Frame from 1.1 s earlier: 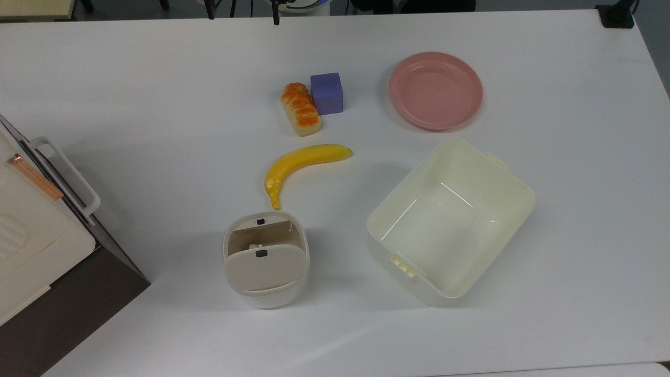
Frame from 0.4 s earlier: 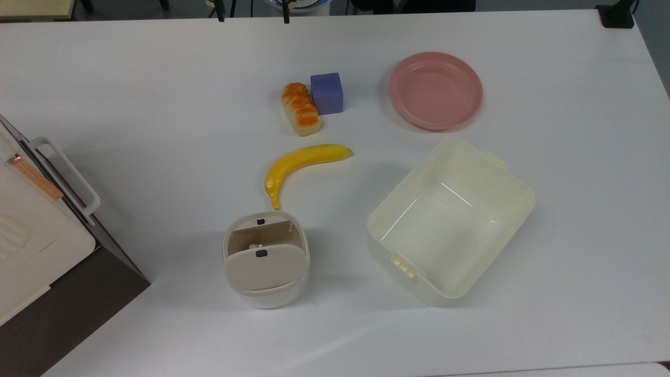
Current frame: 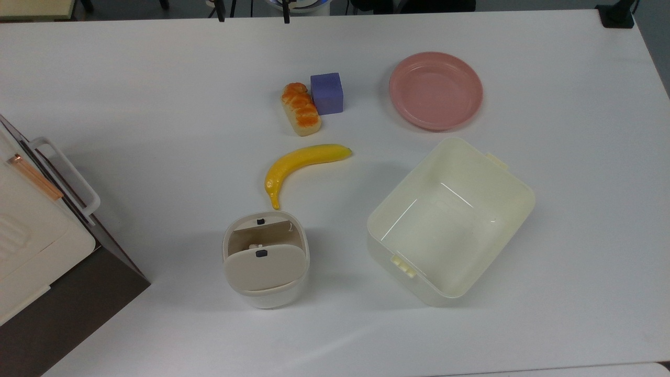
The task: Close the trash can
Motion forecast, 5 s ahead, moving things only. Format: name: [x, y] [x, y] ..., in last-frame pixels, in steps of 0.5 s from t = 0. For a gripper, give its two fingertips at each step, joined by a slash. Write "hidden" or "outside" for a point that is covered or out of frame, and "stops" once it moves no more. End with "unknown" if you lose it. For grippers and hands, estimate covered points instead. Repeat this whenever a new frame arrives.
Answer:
gripper: [228, 25]/[285, 27] [230, 26]/[288, 28] [237, 26]/[294, 27] [238, 25]/[295, 26] [238, 25]/[295, 26] [256, 55]/[292, 56] [282, 139]/[282, 139] [278, 182]/[279, 182] [263, 232]/[263, 232] [254, 250]/[254, 250] [252, 259]/[252, 260]

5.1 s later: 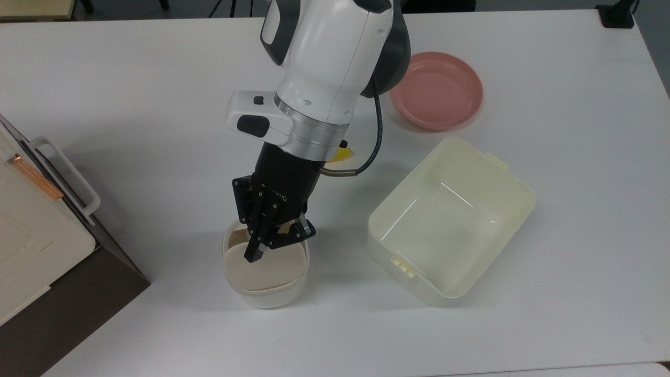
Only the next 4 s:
gripper: [251, 258]/[252, 259] [262, 237]/[263, 238] [262, 233]/[262, 233] [263, 224]/[263, 225] [253, 161]/[253, 161] [248, 61]/[249, 61] [233, 34]/[261, 37] [211, 21]/[268, 27] [201, 19]/[259, 27]

